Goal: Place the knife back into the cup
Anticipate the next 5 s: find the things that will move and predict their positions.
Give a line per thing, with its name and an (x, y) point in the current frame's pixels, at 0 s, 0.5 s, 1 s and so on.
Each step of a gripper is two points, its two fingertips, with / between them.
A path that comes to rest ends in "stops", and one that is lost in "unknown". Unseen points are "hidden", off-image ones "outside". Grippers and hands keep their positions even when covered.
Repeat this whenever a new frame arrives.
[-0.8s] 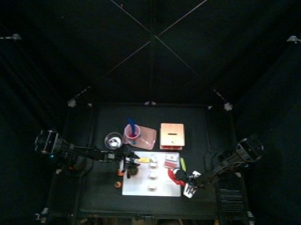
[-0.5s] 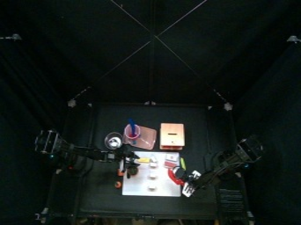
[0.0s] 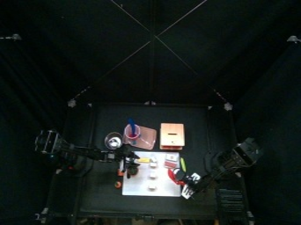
red plastic knife: (176, 178) (173, 174) (170, 170) (164, 161) (156, 147) (148, 140) (143, 135) (137, 132) (133, 131) stops
robot's left gripper: (139, 157)/(139, 166) (139, 157)/(139, 166) (136, 157)/(135, 167) (133, 161)/(131, 171) stops
robot's right gripper: (183, 192)/(187, 182) (183, 192)/(187, 186) (181, 187)/(184, 182) (172, 172)/(176, 167) (167, 157)/(170, 151) (161, 143)/(162, 137) (156, 136)/(156, 130) (152, 130)/(152, 123) (146, 129)/(146, 122) stops

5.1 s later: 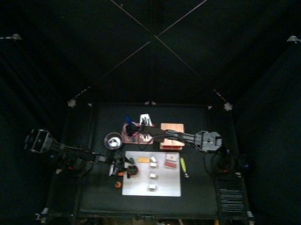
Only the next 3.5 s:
robot's right gripper: (146, 129)/(146, 123) (146, 129)/(146, 123) (146, 130)/(146, 123) (147, 128)/(146, 121) (143, 129)/(143, 121) (142, 129)/(141, 121) (139, 130)/(138, 122) (138, 132)/(137, 121)

